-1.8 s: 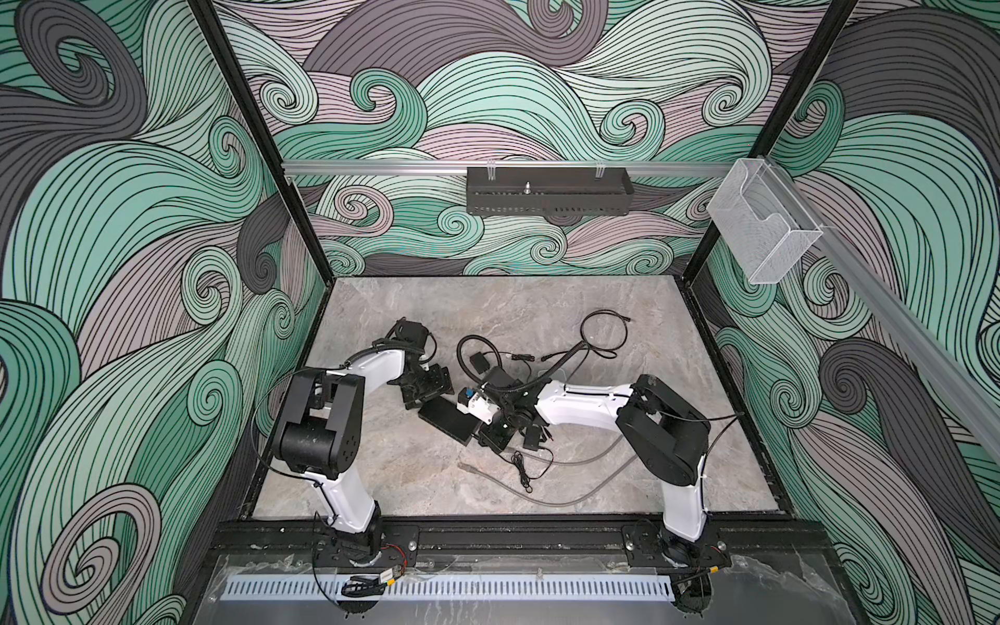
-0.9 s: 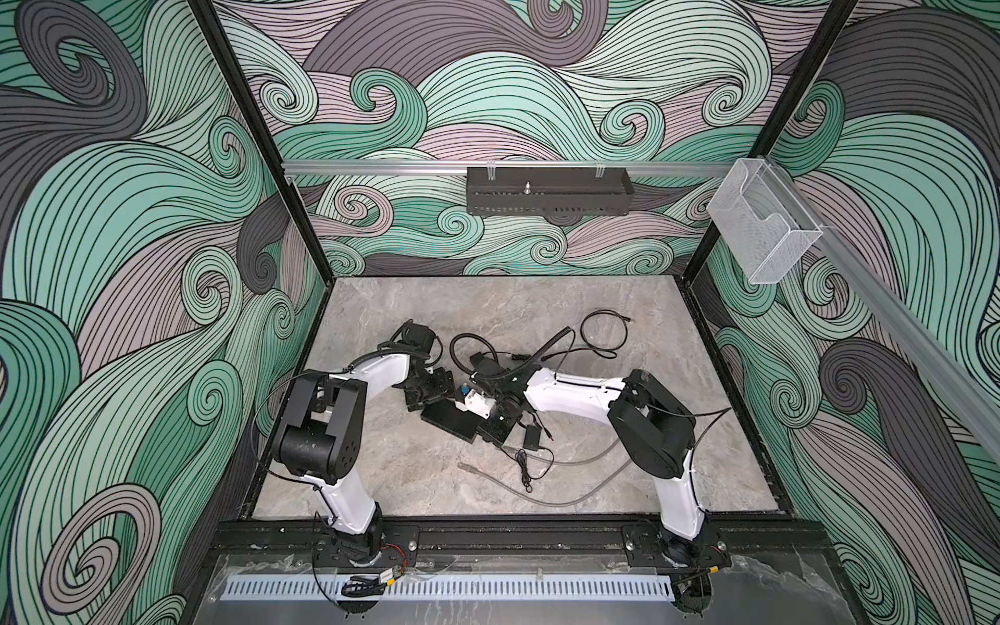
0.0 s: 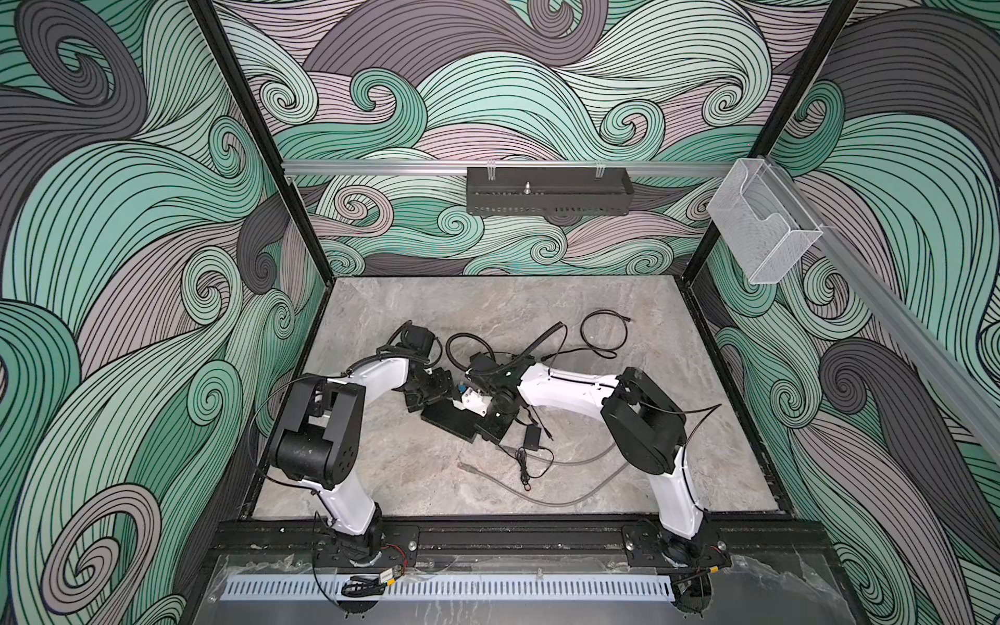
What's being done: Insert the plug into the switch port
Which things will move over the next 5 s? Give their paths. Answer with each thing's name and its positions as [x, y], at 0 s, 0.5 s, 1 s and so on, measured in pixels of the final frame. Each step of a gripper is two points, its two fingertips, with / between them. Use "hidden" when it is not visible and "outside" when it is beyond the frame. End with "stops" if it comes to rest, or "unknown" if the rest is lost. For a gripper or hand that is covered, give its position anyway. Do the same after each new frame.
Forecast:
black power adapter with cord: [533, 439] [533, 439] [533, 439] [533, 439] [533, 439] [533, 440] [533, 444] [532, 444] [530, 444] [511, 420] [492, 397]
robot's left gripper: [431, 408]/[457, 397] [438, 399]/[463, 387] [445, 397]/[468, 384] [439, 403]/[463, 389] [416, 381]/[447, 368] [416, 410]/[448, 401] [414, 414]/[446, 413] [415, 417]/[448, 416] stops
robot's right gripper: [484, 437]/[485, 436] [485, 439]/[485, 438] [486, 443]/[487, 441] [486, 441]/[487, 440] [501, 414]/[523, 396] [529, 420]/[554, 416] [525, 427]/[546, 425] [522, 434]/[545, 434] [524, 433]/[541, 436] [528, 435]/[540, 436] [489, 367]/[502, 365]

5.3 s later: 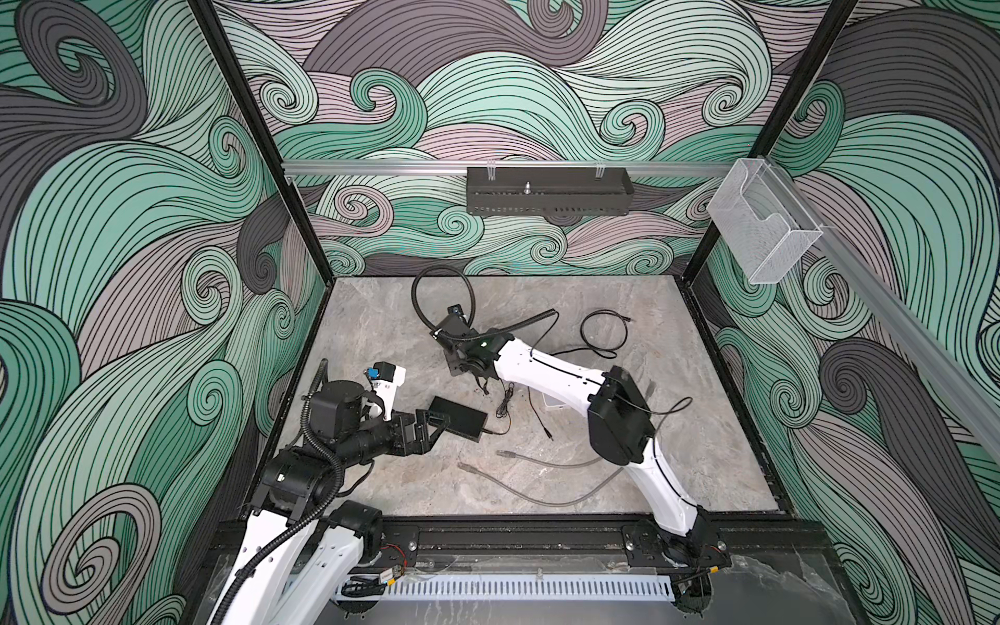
black network switch: [456, 419] [451, 410] [446, 402] [445, 400] [446, 400] [449, 408] [456, 421] stops
black power adapter with cord: [481, 383] [456, 376] [430, 369] [424, 369] stops
robot's left gripper: [416, 417]/[449, 418] [415, 417]/[448, 417] [413, 415]/[446, 414] [422, 412]/[449, 399] [421, 367]/[445, 355] [425, 398]/[449, 384] [434, 433]/[457, 417] [432, 421]/[458, 403] [435, 392]/[466, 387] [430, 400]/[460, 403] [434, 400]/[464, 402]
robot's right gripper: [460, 353]/[471, 349] [407, 366]/[417, 362] [389, 364]/[407, 357] [464, 354]/[483, 352] [497, 411]/[513, 410] [486, 416]/[500, 418] [476, 412]/[490, 414] [489, 418]/[503, 417] [509, 485]/[519, 469] [521, 478]/[534, 465] [568, 467]/[593, 462]

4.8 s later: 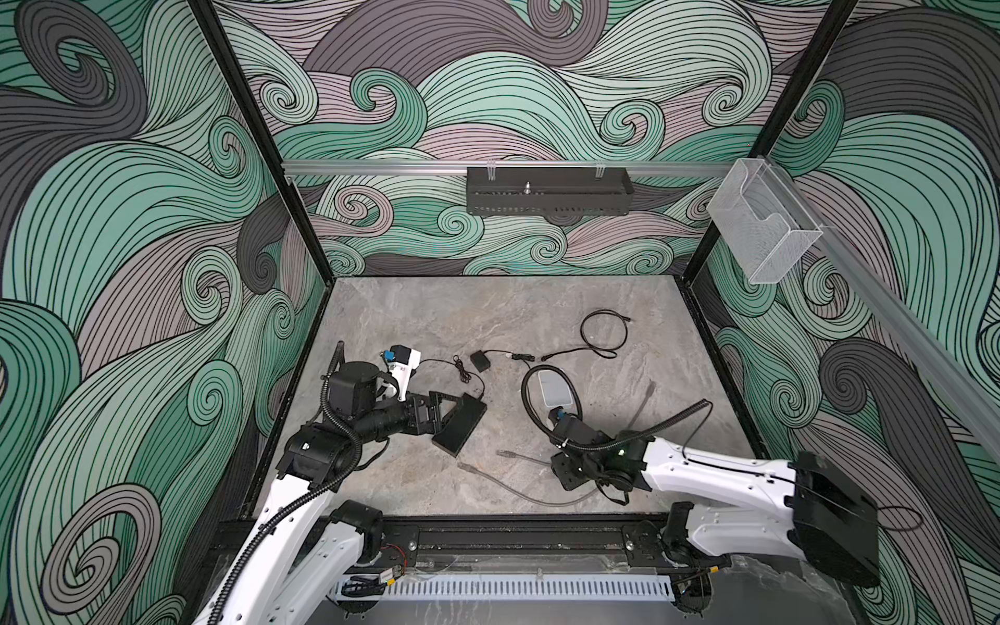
grey ethernet cable: [592, 448] [592, 448] [577, 406] stops
grey ethernet cable: [559, 492] [559, 492] [559, 492] [559, 492] [559, 492] [559, 492] [566, 492] [598, 494] [615, 504] [610, 510] [605, 509]
robot's left gripper: [432, 400]/[462, 402] [435, 401]/[465, 402] [435, 401]/[465, 402] [434, 401]/[464, 401] [427, 397]/[458, 397] [421, 397]/[453, 397] [408, 398]/[443, 395] [419, 396]/[452, 400] [488, 422]/[491, 467] [521, 455]/[514, 494] [529, 451]/[527, 477]
robot's right gripper: [553, 469]/[570, 460] [578, 471]/[603, 469] [564, 419]/[587, 420] [573, 452]/[596, 447] [512, 485]/[525, 468] [475, 483]/[486, 467] [479, 476]/[481, 472] [526, 451]/[527, 449] [564, 490]/[564, 488] [563, 516]/[563, 513] [552, 489]/[552, 487]

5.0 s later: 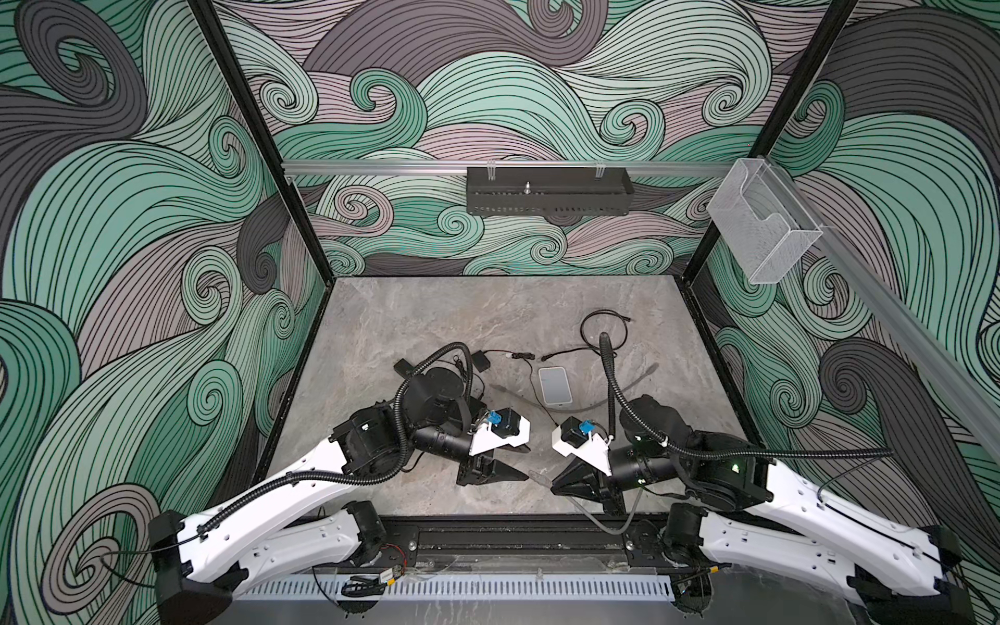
grey ethernet cable: [605, 509] [601, 504] [599, 501] [598, 500] [597, 500] [597, 500] [594, 492] [584, 457] [588, 452] [591, 452] [592, 460]
robot's left gripper: [529, 451]/[527, 477] [529, 457]/[528, 472] [529, 459]/[528, 470] [529, 455]/[527, 476] [529, 456]/[528, 473] [528, 457]/[527, 471] [527, 461]/[527, 467] [505, 418]/[507, 422] [517, 423]/[519, 427] [522, 429]/[523, 433] [524, 433]/[524, 438]
robot's right gripper: [552, 489]/[552, 487] [548, 480]/[548, 478] [545, 474]/[545, 472] [545, 471]/[545, 469] [541, 473]/[542, 471] [542, 473]/[542, 471] [540, 479]/[543, 455] [542, 409]/[568, 377] [546, 447]/[552, 427] [530, 446]/[533, 430] [531, 456]/[531, 442]

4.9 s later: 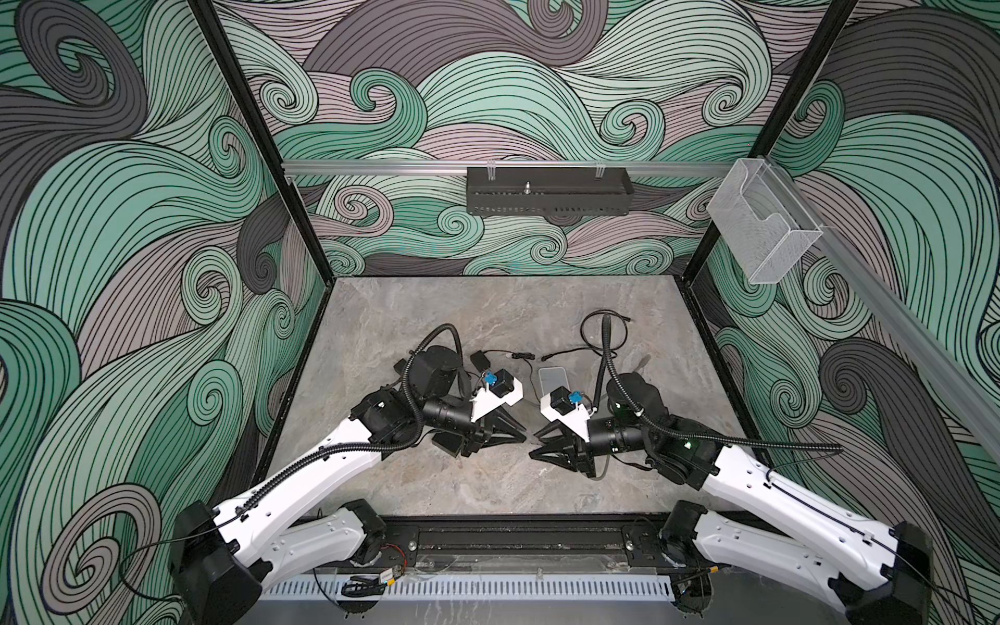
grey ethernet cable: [592, 459] [593, 462] [593, 464] [589, 468] [576, 473] [563, 478] stops
robot's left gripper: [523, 432]/[524, 437] [524, 436]/[524, 441] [525, 435]/[525, 443] [459, 368]/[485, 371] [434, 415]/[456, 405] [441, 418]/[453, 413] [445, 421]/[455, 417] [446, 422]/[456, 418] [448, 423]/[458, 420] [453, 423]/[462, 421] [457, 424]/[466, 421]
robot's right gripper: [530, 456]/[530, 442] [533, 453]/[533, 447] [534, 454]/[534, 449] [532, 438]/[534, 435] [506, 460]/[508, 457] [481, 459]/[483, 457] [479, 457]/[481, 454] [481, 456]/[483, 453] stops

